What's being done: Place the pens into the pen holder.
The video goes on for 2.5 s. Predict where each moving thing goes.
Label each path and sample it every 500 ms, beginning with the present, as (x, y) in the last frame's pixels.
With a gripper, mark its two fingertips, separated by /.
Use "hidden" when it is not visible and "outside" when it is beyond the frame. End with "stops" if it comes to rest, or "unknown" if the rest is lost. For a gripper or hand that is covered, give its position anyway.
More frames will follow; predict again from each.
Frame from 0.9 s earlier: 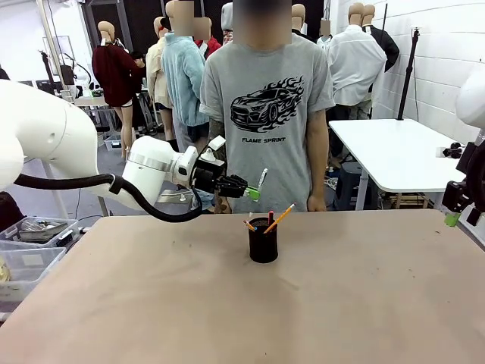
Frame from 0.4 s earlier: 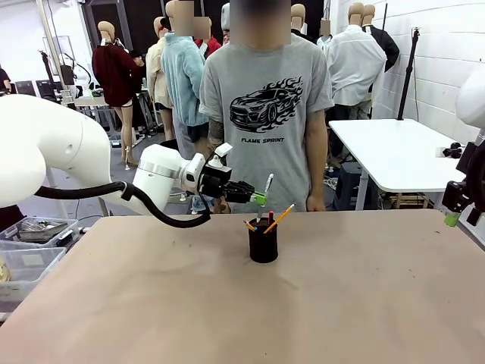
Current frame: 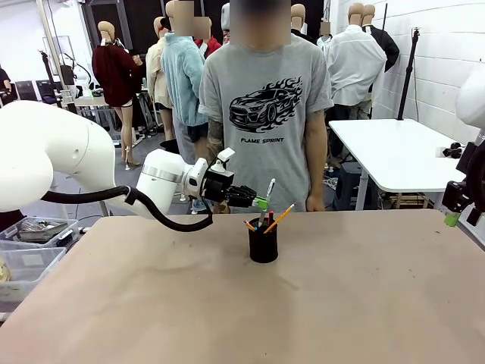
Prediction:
white and gray pen: (266, 203) (265, 229) (264, 234) stops
robot's left gripper: (268, 206)/(269, 205) (265, 208)/(268, 203) (251, 195)/(255, 189) (171, 192)/(173, 188) (71, 211)/(58, 202) (43, 242)/(17, 233)

